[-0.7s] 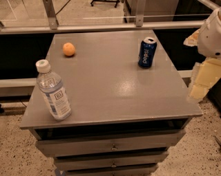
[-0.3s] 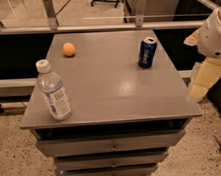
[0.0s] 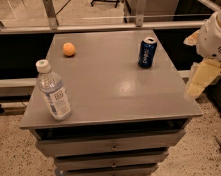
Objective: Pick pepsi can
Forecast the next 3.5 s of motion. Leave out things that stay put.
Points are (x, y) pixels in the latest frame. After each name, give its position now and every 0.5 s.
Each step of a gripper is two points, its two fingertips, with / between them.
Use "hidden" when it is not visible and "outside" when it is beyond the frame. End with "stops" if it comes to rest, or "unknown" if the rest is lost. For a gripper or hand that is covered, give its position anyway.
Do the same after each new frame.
blue Pepsi can: (147, 53) (147, 53) (147, 53) (147, 53) (147, 53) (146, 51) (144, 49) (143, 48)
robot gripper: (188, 97)/(184, 42) (178, 91)/(183, 44) (166, 84)/(174, 46) (154, 78)/(161, 47) (142, 71)/(149, 47) (139, 65)/(146, 46) (137, 59)/(142, 45) (136, 55)/(139, 45)

